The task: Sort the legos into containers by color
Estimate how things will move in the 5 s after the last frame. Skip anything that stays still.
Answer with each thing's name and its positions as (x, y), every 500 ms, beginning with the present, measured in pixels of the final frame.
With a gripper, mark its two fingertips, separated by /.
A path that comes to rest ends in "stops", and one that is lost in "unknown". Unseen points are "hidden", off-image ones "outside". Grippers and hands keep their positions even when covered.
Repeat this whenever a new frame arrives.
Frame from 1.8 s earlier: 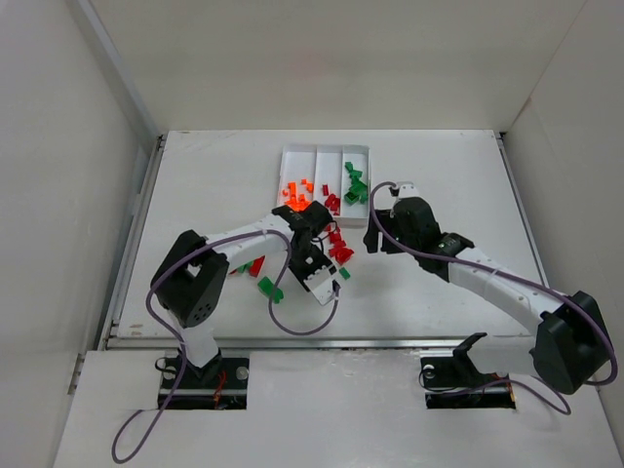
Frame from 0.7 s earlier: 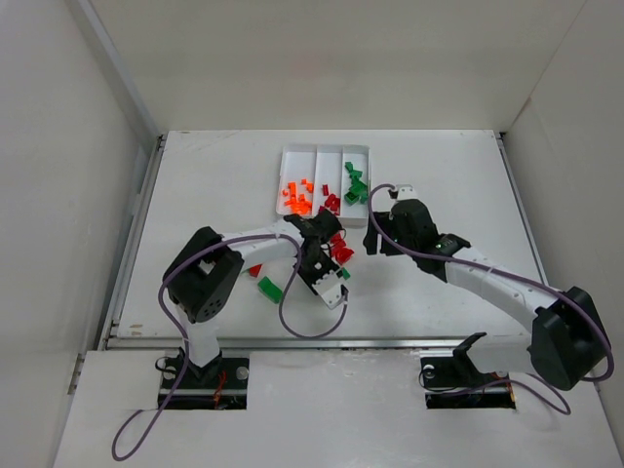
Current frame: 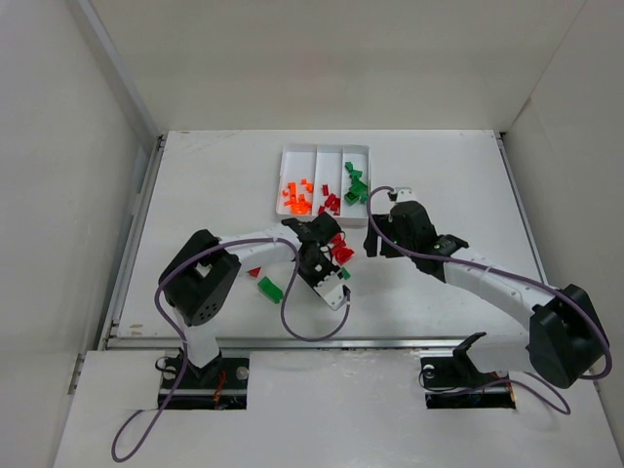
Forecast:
robot's left gripper: (323, 275)/(317, 280) (321, 278)/(318, 280) (317, 244)/(317, 247) (297, 181)/(299, 183) (281, 171)/(307, 187) (202, 155)/(235, 151) (214, 191)/(246, 189) (214, 193)/(245, 191) stops
robot's right gripper: (364, 244)/(389, 242) (364, 245)/(388, 243) (368, 230)/(393, 230) (362, 215)/(387, 214) (355, 216)/(379, 213) (336, 238)/(355, 231) (314, 222)/(326, 219) (325, 226)/(335, 224) (321, 228)/(331, 227) (315, 234)/(320, 232) (317, 169)/(322, 168)

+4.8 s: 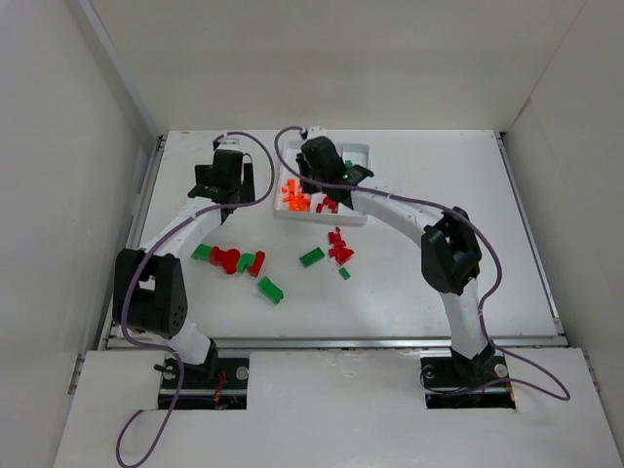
robot's left gripper: (211, 195)/(242, 194) (210, 194)/(241, 193) (210, 195)/(241, 195) (210, 196)/(241, 195) (210, 197)/(241, 197) (210, 197)/(241, 197) (211, 197)/(242, 197) (211, 197)/(242, 197) (217, 197)/(248, 197) (219, 198)/(249, 199) (223, 198)/(254, 201)
robot's right gripper: (304, 181)/(310, 180) (318, 189)/(330, 185) (319, 197)/(336, 191) (305, 208)/(315, 202) (303, 212)/(307, 210) (308, 215)/(308, 215) (308, 221)/(314, 216) (316, 218)/(330, 211) (326, 240)/(340, 236) (326, 241)/(333, 238) (327, 241)/(331, 239)

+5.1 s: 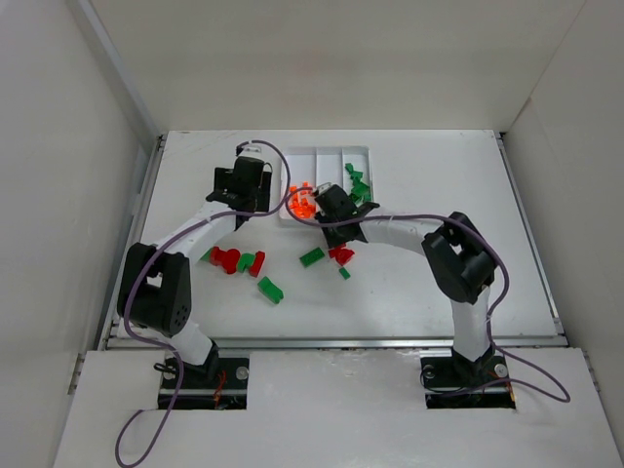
robot's left gripper: (225, 198)/(256, 200) (227, 198)/(258, 200) (226, 192)/(256, 194) (225, 184)/(255, 186) (207, 188)/(238, 191) (214, 205)/(244, 208) stops
robot's right gripper: (329, 241)/(333, 240) (325, 225)/(329, 224) (327, 185)/(331, 184) (322, 188)/(341, 185) (334, 201)/(356, 196) (331, 234)/(352, 229) (325, 237)/(341, 231) (328, 235)/(332, 233) (323, 240)/(327, 237) (315, 206)/(319, 204) (332, 179)/(336, 178)

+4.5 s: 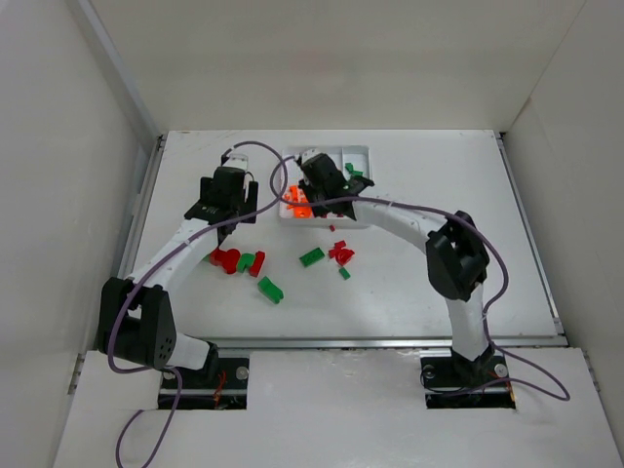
robot's left gripper: (215, 207)/(245, 210) (213, 206)/(243, 208) (213, 206)/(243, 208) (213, 205)/(243, 208) (213, 205)/(243, 208) (213, 205)/(243, 208) (212, 205)/(243, 208) (211, 205)/(242, 208) (211, 205)/(242, 208) (211, 205)/(242, 208) (291, 227)/(312, 250)
robot's right gripper: (315, 206)/(319, 204) (332, 179)/(336, 178) (322, 183)/(344, 177) (328, 223)/(336, 220) (329, 236)/(339, 231) (330, 229)/(330, 229) (320, 198)/(320, 198) (321, 194)/(339, 188) (319, 189)/(338, 181) (335, 223)/(353, 214) (351, 238)/(375, 232)

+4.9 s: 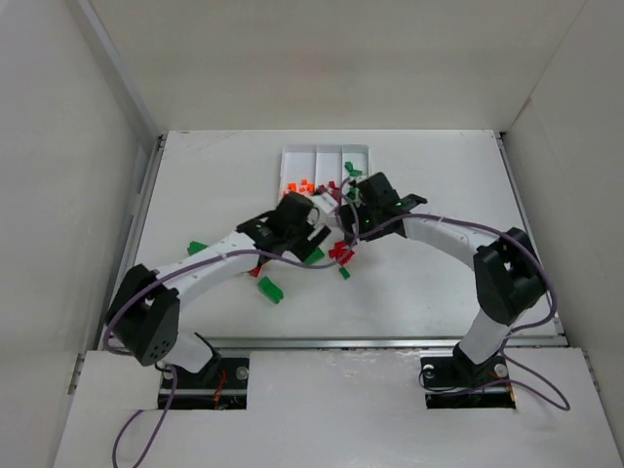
flat green rectangular lego: (312, 257) (312, 259) (313, 260) hidden hidden (354, 203) hidden hidden hidden hidden hidden
robot's left gripper: (285, 223)/(306, 244) (309, 251)/(324, 275) (314, 255)/(320, 263) (334, 199)/(341, 207) (348, 190)/(355, 195) (348, 184)/(369, 196) (308, 157)/(340, 168) (224, 191)/(260, 191) stops
robot's right gripper: (347, 241)/(371, 233) (378, 222)/(404, 223) (381, 222)/(407, 222) (394, 204)/(420, 208) (397, 177)/(423, 182) (404, 184)/(430, 188) (371, 195)/(399, 192) (329, 245)/(351, 235) (332, 246)/(350, 239) (334, 247)/(347, 242) (334, 241)/(342, 238)

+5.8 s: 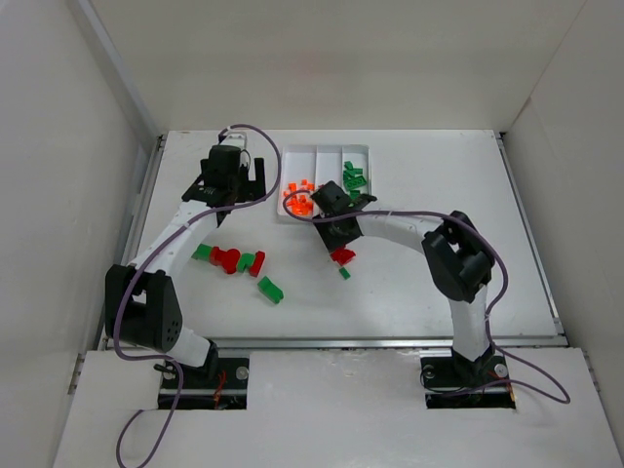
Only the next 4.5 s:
rectangular red lego: (340, 248) (341, 247) (341, 246) hidden hidden (337, 183) stops
robot's left gripper: (223, 189)/(260, 189) (224, 190)/(260, 191) (224, 192)/(260, 193) (219, 190)/(255, 190) (210, 189)/(246, 188) (211, 189)/(247, 188) stops
robot's right gripper: (332, 247)/(344, 241) (336, 245)/(341, 242) (335, 244)/(339, 242) (321, 169)/(325, 168) (319, 178)/(336, 172) (339, 205)/(355, 201) (345, 239)/(356, 237) (339, 241)/(350, 239) (340, 243)/(349, 241) (344, 244)/(349, 243)

